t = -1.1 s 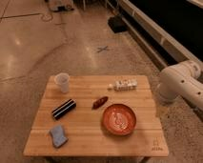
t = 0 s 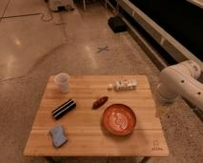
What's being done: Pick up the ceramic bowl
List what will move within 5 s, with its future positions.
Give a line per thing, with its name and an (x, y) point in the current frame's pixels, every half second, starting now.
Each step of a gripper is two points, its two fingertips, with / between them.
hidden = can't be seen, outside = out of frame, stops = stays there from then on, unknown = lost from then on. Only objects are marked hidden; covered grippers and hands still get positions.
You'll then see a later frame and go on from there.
red ceramic bowl: (119, 120) (119, 120) (119, 120) (119, 120) (119, 120) (119, 120) (119, 120) (117, 118) (116, 117) (115, 114) (115, 112)
robot's right gripper: (156, 116)/(151, 97) (156, 116)/(151, 97) (148, 120)/(143, 102) (143, 125)/(136, 108) (139, 129)/(129, 113) (136, 129)/(125, 114) (135, 128)/(124, 115) (133, 125)/(125, 117) (129, 120)/(127, 118) (127, 119)/(126, 117) (126, 117)/(124, 116)

